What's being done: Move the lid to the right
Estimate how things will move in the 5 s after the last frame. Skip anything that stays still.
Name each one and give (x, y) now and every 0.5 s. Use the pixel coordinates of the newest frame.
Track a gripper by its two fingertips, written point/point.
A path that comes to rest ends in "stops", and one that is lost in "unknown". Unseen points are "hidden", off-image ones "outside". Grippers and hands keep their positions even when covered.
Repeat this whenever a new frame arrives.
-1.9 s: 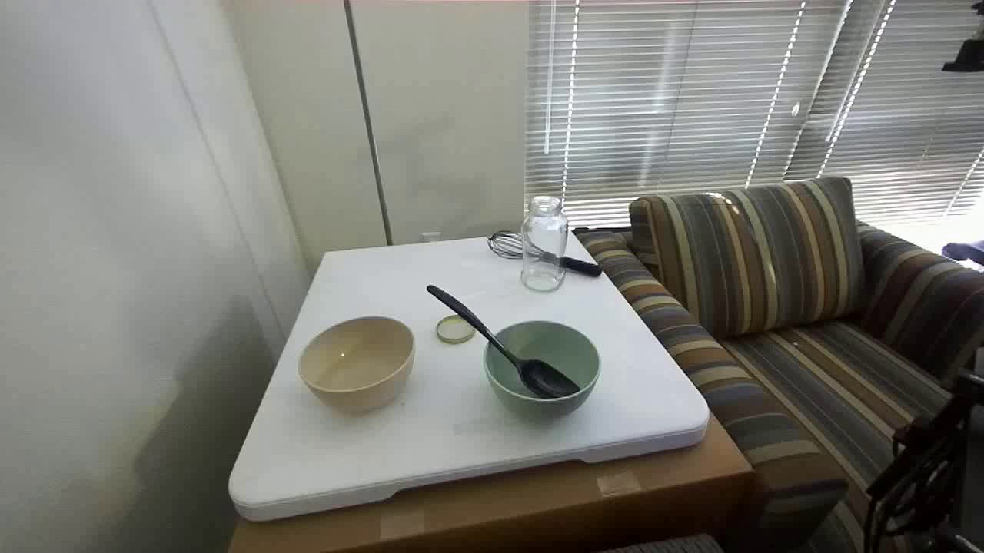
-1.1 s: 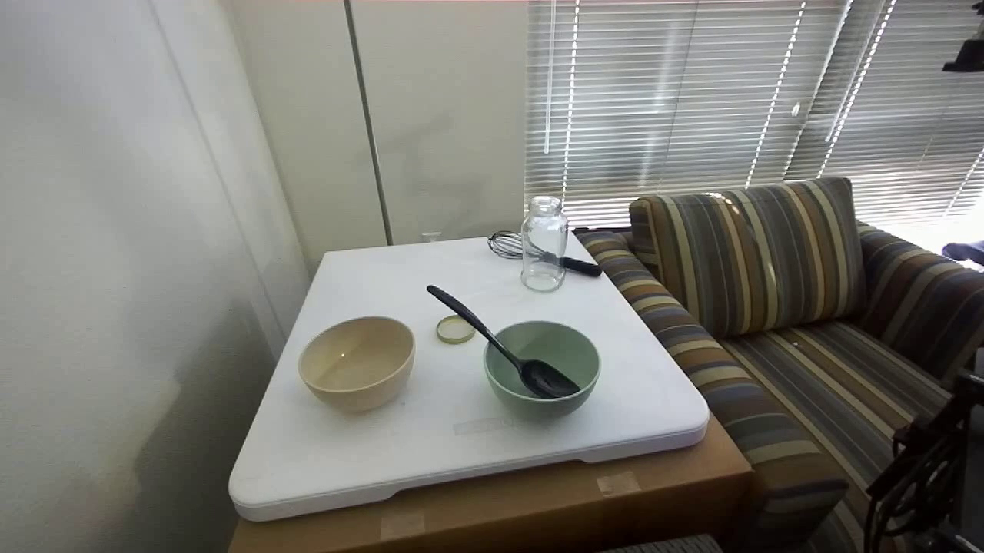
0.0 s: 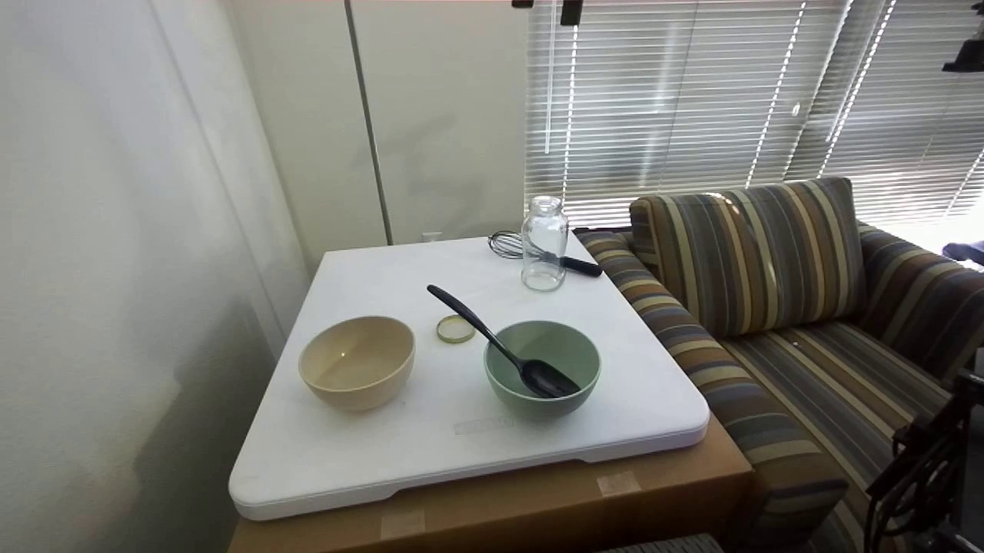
gripper: (568, 21)/(526, 5) (487, 101)/(430, 94) (474, 180)/(416, 176) (473, 221)/(416, 220) (480, 216)/(424, 213) (482, 254)/(427, 254) (480, 291)/(429, 297) (467, 311)/(415, 315) (465, 322)/(415, 320) (465, 324)/(417, 320) (464, 321)/(425, 317)

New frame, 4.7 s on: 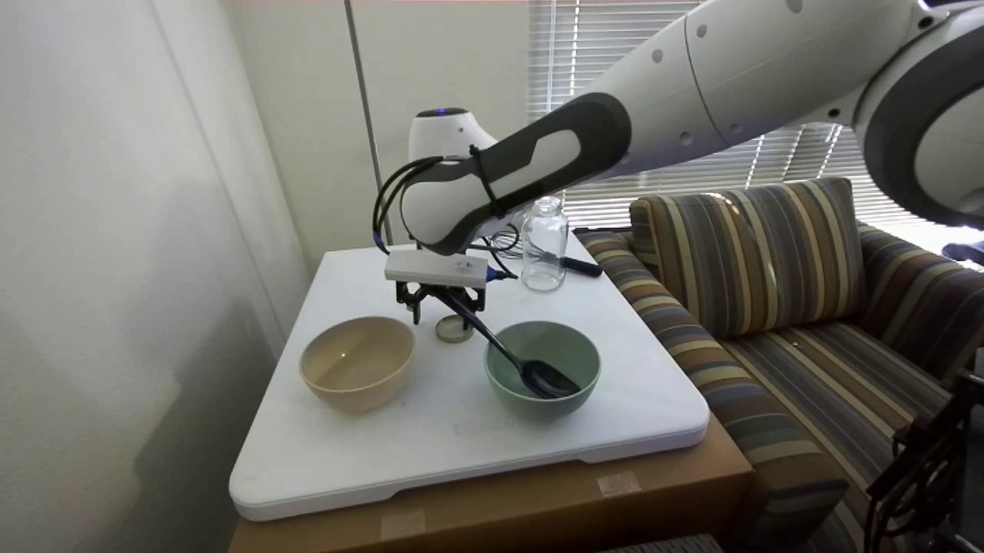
small gold jar lid: (454, 329) (461, 322) (469, 315) (463, 308) (447, 301) (414, 268) (420, 257) (432, 256) (435, 224) (461, 194) (506, 196)
gripper: (463, 324)/(419, 320) (465, 319)/(430, 315) (460, 312)/(451, 310) (459, 311)/(457, 311) (430, 299)/(428, 299) (396, 267)/(393, 267) (402, 253)/(400, 252) (409, 259)/(407, 258) (411, 222)/(409, 220) (441, 185)/(439, 184) (482, 194)/(480, 193)

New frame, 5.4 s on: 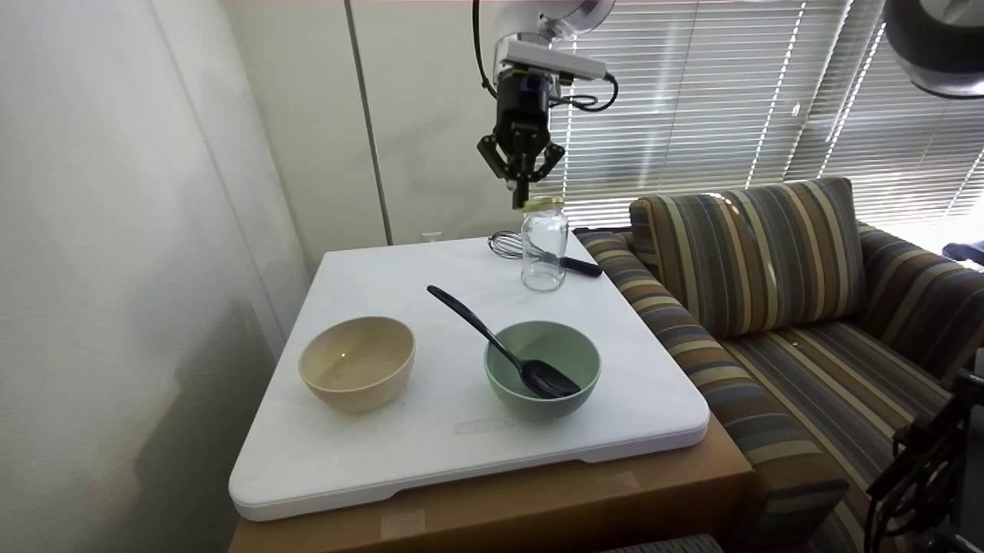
small gold jar lid: (543, 204) (588, 216) (574, 229) (531, 243) (495, 267) (476, 284) (477, 293) (497, 298) (540, 301) (569, 299) (585, 302)
clear glass jar: (544, 244) (544, 244) (535, 239) (520, 230) (515, 227) (515, 227) (515, 227) (515, 227) hidden (515, 227) (515, 227)
gripper: (521, 209)/(519, 209) (583, 223)/(581, 224) (573, 250)/(571, 250) (517, 248)/(515, 248) (478, 266)/(476, 266) (456, 288)/(454, 288) (464, 294)/(462, 294) (476, 298)/(474, 298) (520, 306)/(518, 306) (551, 299)/(549, 299) (578, 300)/(576, 299)

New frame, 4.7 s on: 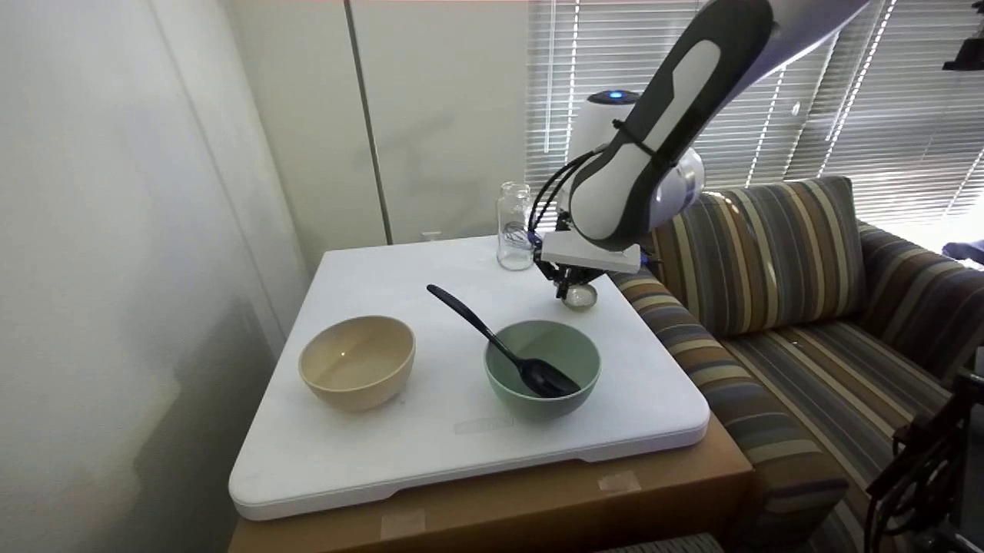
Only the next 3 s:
small gold jar lid: (578, 296) (591, 306) (603, 316) (605, 324) (592, 326) (597, 326) (601, 326)
gripper: (561, 294)/(559, 294) (585, 305)/(583, 304) (587, 300)/(585, 299) (583, 324)/(581, 323) (570, 320)/(568, 319) (585, 322)/(559, 319) (588, 278)/(537, 271)

